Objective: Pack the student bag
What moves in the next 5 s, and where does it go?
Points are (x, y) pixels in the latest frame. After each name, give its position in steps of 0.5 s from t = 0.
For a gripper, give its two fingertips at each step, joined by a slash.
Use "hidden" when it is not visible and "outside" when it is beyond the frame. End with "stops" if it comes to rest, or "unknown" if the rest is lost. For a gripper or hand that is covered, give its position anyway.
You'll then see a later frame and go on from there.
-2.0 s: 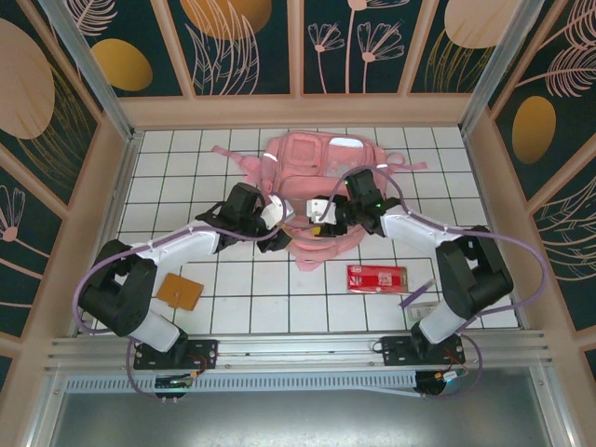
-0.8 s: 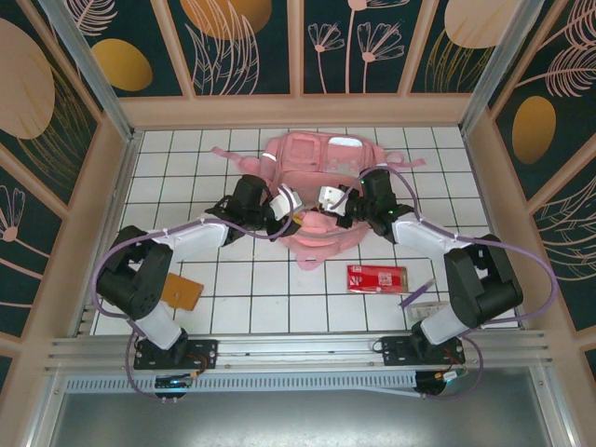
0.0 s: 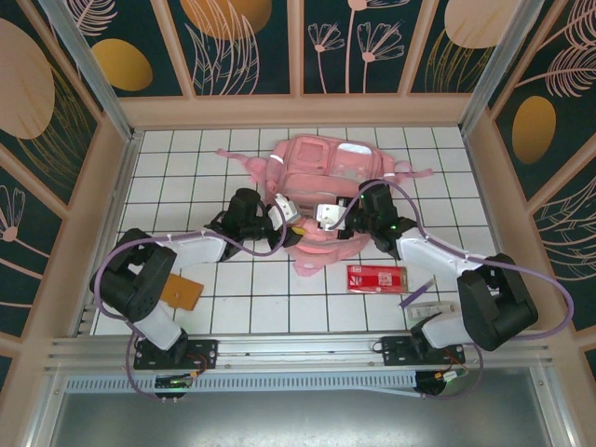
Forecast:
pink backpack: (326, 197) (333, 197) (335, 199) (337, 201) (338, 203) (337, 204) stops
robot's left gripper: (299, 218)/(304, 230) (295, 214)/(304, 227) (293, 216)/(297, 222) (273, 203)/(273, 203) (278, 208)/(281, 212) (297, 215)/(303, 225) (301, 217)/(306, 227) (306, 232)/(306, 232) (304, 224)/(309, 235) (291, 219)/(299, 231) (299, 225)/(302, 233)

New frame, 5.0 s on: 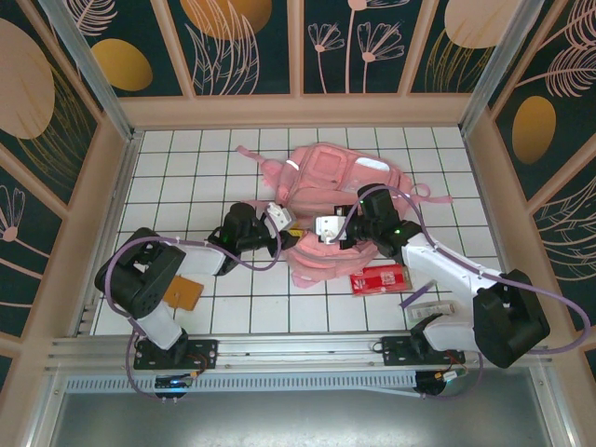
pink backpack: (336, 208) (334, 208) (332, 209) (331, 210) (331, 208) (332, 206) (331, 201) (329, 198) (326, 199) (322, 203) (319, 205)
robot's left gripper: (299, 225)/(302, 233) (299, 230)/(299, 231) (297, 235)/(297, 235) (298, 223)/(304, 238) (302, 234)/(302, 234) (303, 226)/(305, 231) (276, 206)/(293, 223) (278, 214)/(295, 231) (295, 223)/(301, 233) stops
robot's right gripper: (318, 225)/(318, 225) (318, 224)/(318, 223) (318, 223)/(318, 223) (320, 226)/(320, 226) (328, 252)/(328, 223) (333, 240)/(338, 212) (325, 231)/(325, 231) (326, 207)/(327, 205) (322, 209)/(322, 207) (318, 212)/(319, 210) (317, 215)/(318, 213)

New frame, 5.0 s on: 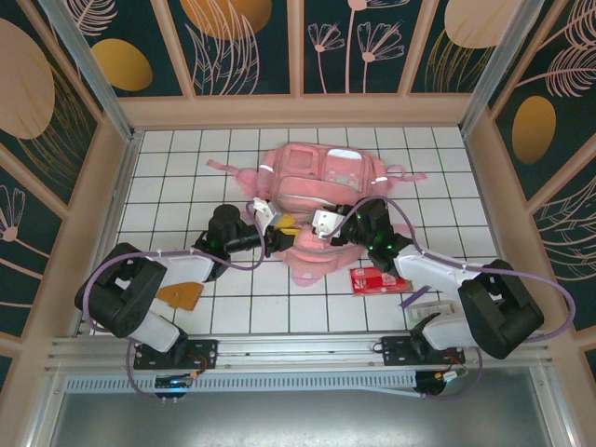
pink backpack: (319, 205) (318, 205) (318, 206) (318, 205) (316, 210) (312, 214) (309, 215) (305, 214) (300, 210) (296, 205) (292, 203)
robot's left gripper: (294, 221)/(299, 231) (293, 229)/(296, 234) (297, 228)/(302, 236) (296, 226)/(296, 226) (262, 209)/(262, 209) (259, 194)/(259, 194) (233, 177)/(248, 180) (267, 197)/(280, 230) (271, 181)/(271, 181) (257, 174)/(258, 174) (255, 175)/(257, 176)
robot's right gripper: (317, 215)/(318, 213) (317, 214)/(318, 212) (316, 215)/(316, 213) (317, 215)/(318, 213) (323, 211)/(323, 209) (317, 221)/(317, 219) (315, 219)/(315, 217) (309, 208)/(309, 206) (304, 205)/(325, 174) (362, 209)/(388, 228) (368, 282)/(379, 302)

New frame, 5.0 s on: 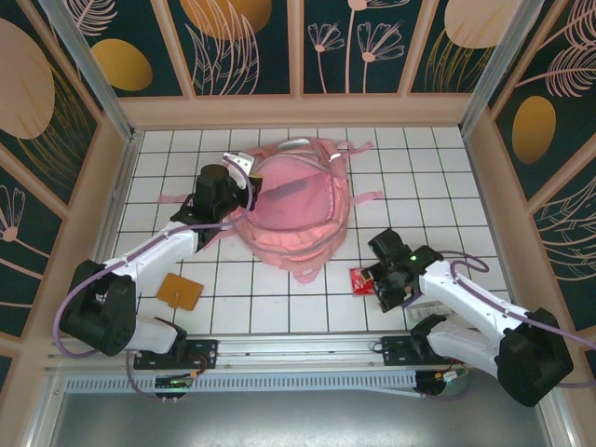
red flat box: (380, 279) (379, 280) (357, 247) (316, 210) (284, 197) hidden hidden hidden hidden hidden hidden
orange wallet: (180, 291) (180, 291) (180, 291) (180, 291) (180, 291) (180, 291) (180, 291) (180, 291) (169, 289) (191, 289) (215, 286)
robot's left gripper: (255, 175)/(257, 176) (254, 180)/(255, 181) (256, 182)/(257, 183) (264, 179)/(265, 180) (274, 177)/(276, 177) (270, 169)/(271, 169) (247, 169)/(270, 173) (146, 236)/(174, 215) (134, 270)/(155, 243) (140, 266)/(163, 240) (170, 278)/(183, 256)
robot's right gripper: (368, 282)/(379, 303) (376, 288)/(380, 295) (363, 255)/(363, 255) (326, 223)/(326, 223) (290, 198)/(290, 198) (296, 189)/(303, 205) (307, 218)/(324, 217) (227, 303)/(231, 275) (193, 293)/(193, 281) (213, 283)/(213, 283) (245, 283)/(245, 283)

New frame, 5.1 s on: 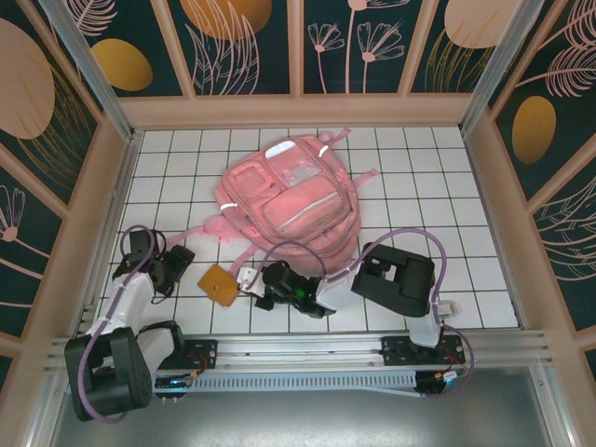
orange wallet: (220, 285) (212, 283) (206, 281) (209, 277) (204, 268) (215, 256) (311, 192) (359, 175) (375, 189) (386, 204) (373, 215)
robot's left gripper: (175, 281)/(189, 259) (185, 279)/(196, 258) (186, 278)/(198, 256) (196, 265)/(197, 262) (195, 259)/(196, 256) (190, 263)/(197, 248) (223, 193)/(247, 187) (294, 201)/(317, 218) (305, 206)/(326, 228) (307, 207)/(317, 216) (310, 187)/(310, 187)
robot's right gripper: (246, 284)/(246, 284) (235, 276)/(235, 275) (225, 269)/(225, 269) (215, 277)/(216, 272) (196, 275)/(206, 248) (207, 268)/(208, 267) (293, 194)/(296, 193) (382, 180)/(385, 181) (387, 199)/(390, 200) (382, 207)/(385, 208) (374, 216)/(376, 218)

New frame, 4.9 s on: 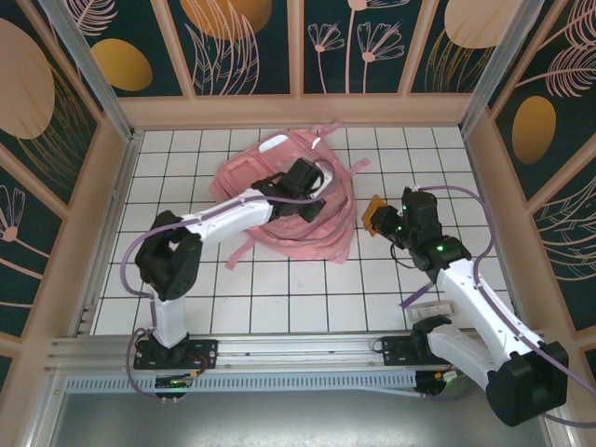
pink backpack: (287, 196) (304, 207) (302, 205) (301, 204) (300, 203) (300, 203) (300, 203) (298, 203) (296, 202) (293, 202) (290, 199)
orange wallet: (376, 215) (359, 213) hidden hidden hidden hidden (298, 200) hidden hidden hidden hidden
robot's left gripper: (313, 201)/(313, 201) (306, 162)/(306, 162) (303, 159)/(303, 159) (304, 160)/(304, 160) (294, 156)/(294, 156) (293, 156)/(293, 156) (293, 159)/(293, 159) (293, 160)/(293, 160) (288, 160)/(288, 160) (274, 145)/(298, 152) (262, 190)/(282, 194)
robot's right gripper: (375, 215)/(377, 216) (360, 213)/(361, 215) (322, 198)/(323, 200) (301, 183)/(302, 189) (289, 192)/(297, 208) (308, 202)/(319, 208) (292, 204)/(292, 204) (292, 191)/(292, 191) (311, 202)/(316, 211) (380, 215)/(391, 224) (340, 229)/(343, 231)

